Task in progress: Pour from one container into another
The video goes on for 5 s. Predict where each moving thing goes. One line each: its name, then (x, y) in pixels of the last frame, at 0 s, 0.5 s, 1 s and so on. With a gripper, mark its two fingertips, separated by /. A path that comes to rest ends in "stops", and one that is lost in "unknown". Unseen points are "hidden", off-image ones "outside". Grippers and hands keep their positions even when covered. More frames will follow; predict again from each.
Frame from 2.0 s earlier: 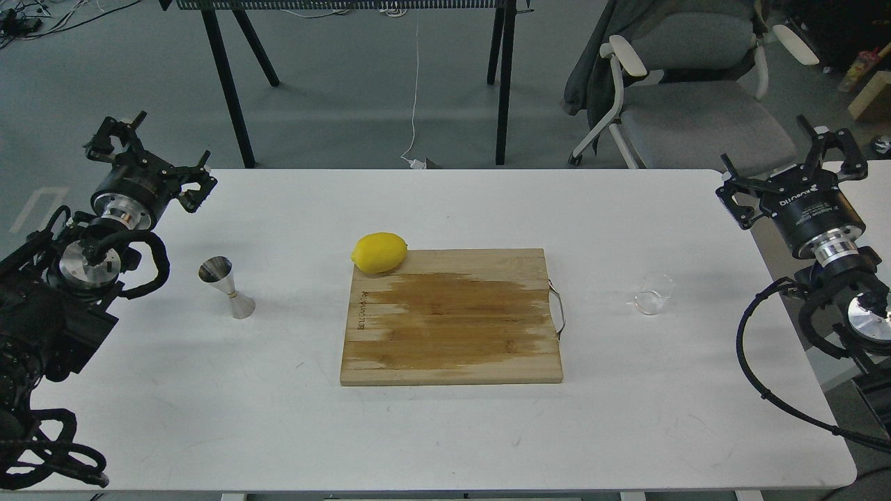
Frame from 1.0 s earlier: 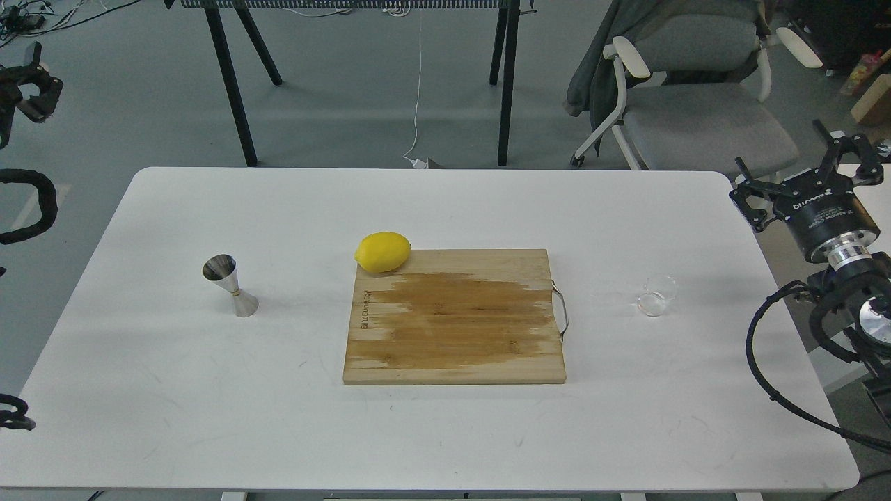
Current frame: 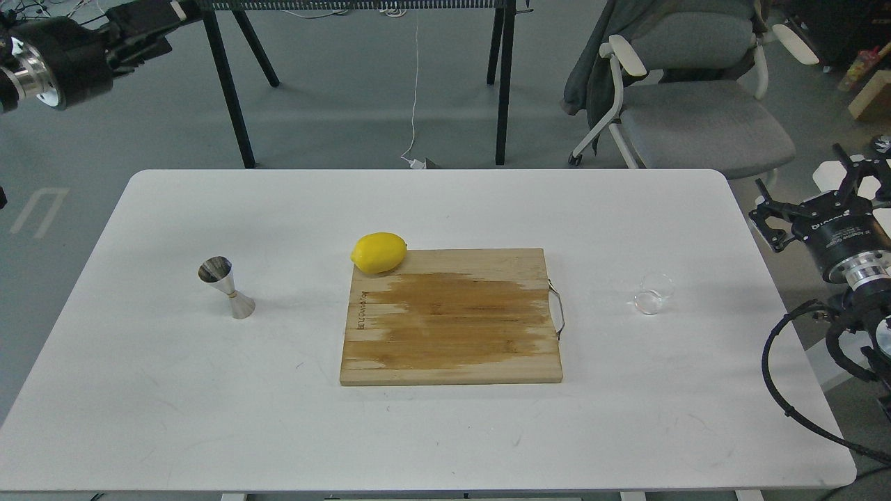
steel jigger: (227, 287) (227, 287) (227, 287) (227, 287) (227, 287) (227, 287) (227, 287) (227, 287) (227, 287) (228, 284) (235, 238)
robot's left gripper: (198, 23)/(167, 51) (158, 110)/(116, 119) (173, 237)/(123, 226) (203, 327)/(156, 320) (218, 329)/(172, 325) (242, 304)/(197, 301) (261, 293)/(216, 289) (273, 284)/(230, 281) (264, 278)/(233, 277) (256, 274)/(243, 274) (251, 272)/(246, 272)
robot's right gripper: (837, 148)/(765, 179) (838, 152)/(766, 183) (843, 162)/(772, 192) (843, 167)/(772, 197) (848, 166)/(777, 196) (849, 166)/(777, 196) (851, 167)/(779, 197) (855, 167)/(783, 197) stops

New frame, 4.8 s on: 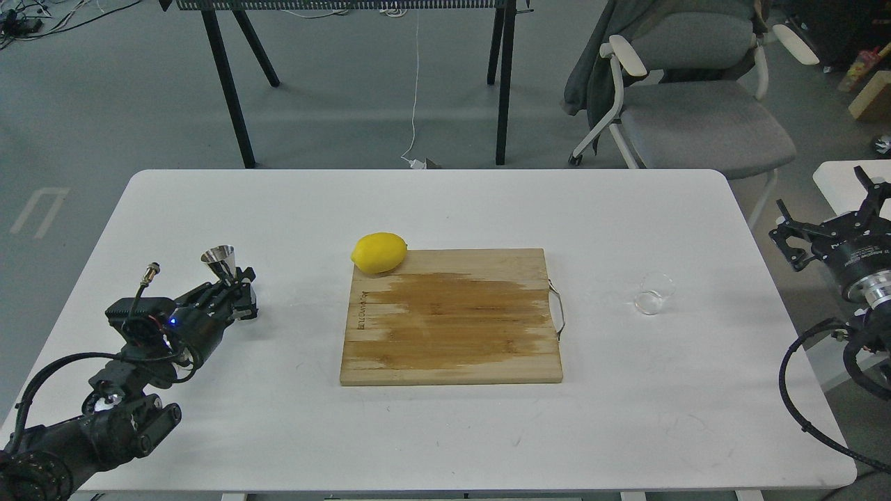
steel jigger: (230, 280) (245, 167) (421, 138) (438, 227) (446, 269) (444, 278) (441, 287) (440, 297) (441, 305) stops
robot's left gripper: (251, 274)/(247, 273) (271, 167)/(264, 166) (449, 134)/(442, 132) (459, 236)/(453, 234) (480, 284)/(474, 280) (475, 285)/(469, 281) (468, 286)/(457, 280) (466, 291)/(447, 281) (476, 306)/(438, 284) (485, 309)/(446, 286) (480, 325)/(442, 303)
robot's right gripper: (858, 170)/(786, 199) (858, 174)/(786, 203) (868, 187)/(796, 215) (863, 190)/(792, 217) (860, 194)/(790, 222) stops

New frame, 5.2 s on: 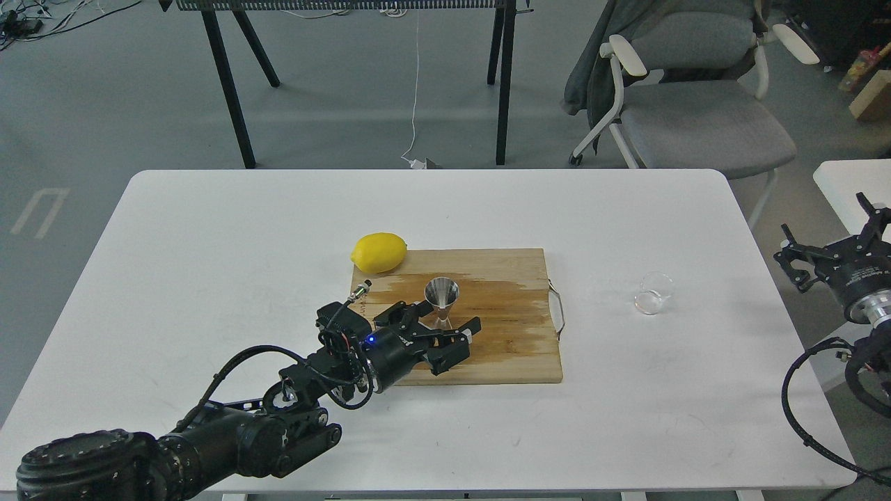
robot's left gripper: (479, 325)/(441, 303) (468, 326)/(430, 304) (450, 330)/(413, 310) (413, 315)/(377, 297) (297, 249)/(276, 273) (84, 161)/(116, 211) (68, 189)/(118, 231) (79, 206)/(127, 247) (82, 213)/(129, 253) (81, 222)/(127, 262) (79, 229)/(125, 268)
robot's right gripper: (861, 197)/(791, 224) (861, 197)/(791, 225) (861, 197)/(791, 225) (857, 200)/(788, 228) (822, 193)/(758, 223) (747, 199)/(690, 227) (727, 279)/(672, 288) (707, 297)/(654, 302) (690, 301)/(638, 306) (681, 296)/(630, 302) (680, 293)/(631, 299)

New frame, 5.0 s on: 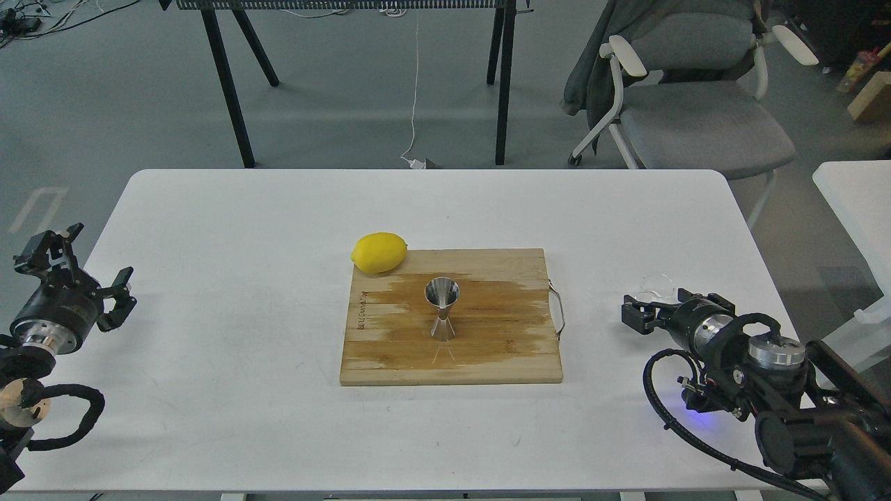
small clear glass cup: (653, 294) (654, 293) (655, 292) (654, 292) (649, 290) (644, 288) (601, 250) (511, 223) (448, 229) (450, 235) (463, 244)
robot's left gripper: (79, 229)/(124, 269) (78, 233)/(124, 272) (78, 237)/(123, 277) (76, 238)/(120, 278) (73, 239)/(117, 279) (72, 239)/(116, 278) (73, 238)/(118, 278) (82, 240)/(126, 279) (84, 240)/(127, 280) (85, 243)/(128, 282) (93, 245)/(135, 284)
robot's right gripper: (680, 293)/(631, 298) (676, 289)/(637, 293) (671, 289)/(639, 292) (667, 288)/(640, 292) (660, 286)/(636, 290) (654, 284)/(631, 289) (608, 237)/(584, 248) (521, 202)/(502, 225) (449, 201)/(440, 230) (452, 207)/(446, 236) (463, 215)/(458, 243)

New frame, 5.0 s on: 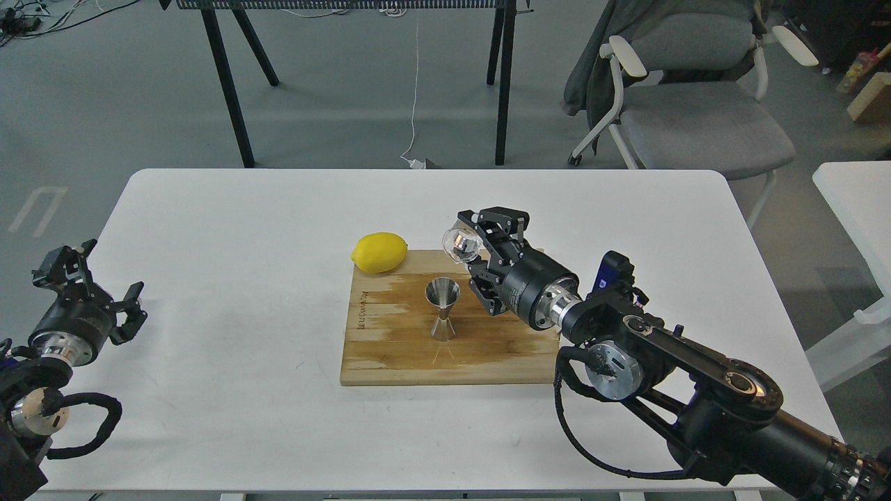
small clear glass cup: (464, 244) (458, 252) (454, 259) (452, 264) (452, 265) (445, 267) (444, 260) stops
robot's right gripper: (463, 214)/(459, 243) (456, 225)/(454, 253) (452, 232)/(451, 259) (448, 238)/(449, 264) (449, 237)/(451, 263) (439, 242)/(443, 267) (438, 235)/(443, 260) (435, 239)/(442, 263) (438, 236)/(447, 258) stops

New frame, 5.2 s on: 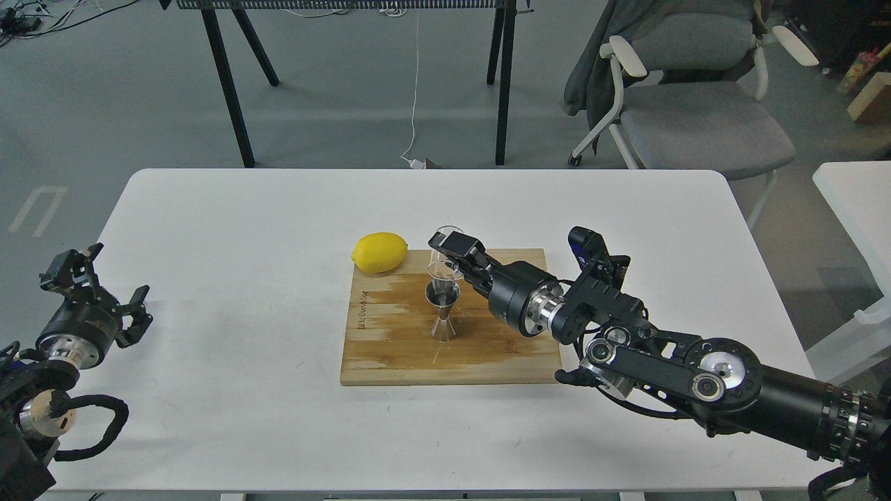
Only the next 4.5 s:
small clear glass cup: (447, 255) (446, 251) (459, 226) (558, 217) (667, 255) (679, 293) (663, 304) (656, 308) stops
robot's right gripper: (435, 238)/(449, 256) (432, 234)/(447, 251) (440, 221)/(453, 240) (568, 174)/(553, 202) (695, 244)/(664, 251) (691, 287)/(662, 289) (673, 295)/(643, 297) (677, 298)/(639, 301) (683, 294)/(630, 299) (689, 226)/(632, 241)

